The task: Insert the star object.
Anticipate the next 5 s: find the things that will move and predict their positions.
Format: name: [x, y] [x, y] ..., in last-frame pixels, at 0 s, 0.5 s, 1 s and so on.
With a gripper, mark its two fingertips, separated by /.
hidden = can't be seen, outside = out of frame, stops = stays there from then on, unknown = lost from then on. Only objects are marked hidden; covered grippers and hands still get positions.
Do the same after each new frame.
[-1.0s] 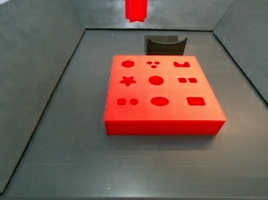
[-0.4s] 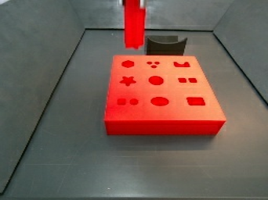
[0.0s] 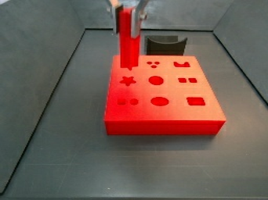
red star peg: [129, 38] [137, 49] [134, 55] [129, 60] [124, 64] [129, 73] [130, 76] [130, 77] [128, 77] stops
gripper: [136, 36]/[117, 32] [143, 49]/[127, 43] [129, 60]/[115, 54] [128, 61]/[115, 55] [124, 65]/[112, 59] [131, 76]/[120, 69] [131, 80]/[122, 72] [132, 80]/[121, 72] [133, 79]/[119, 74] [130, 80]/[118, 73] [128, 80]/[118, 73]

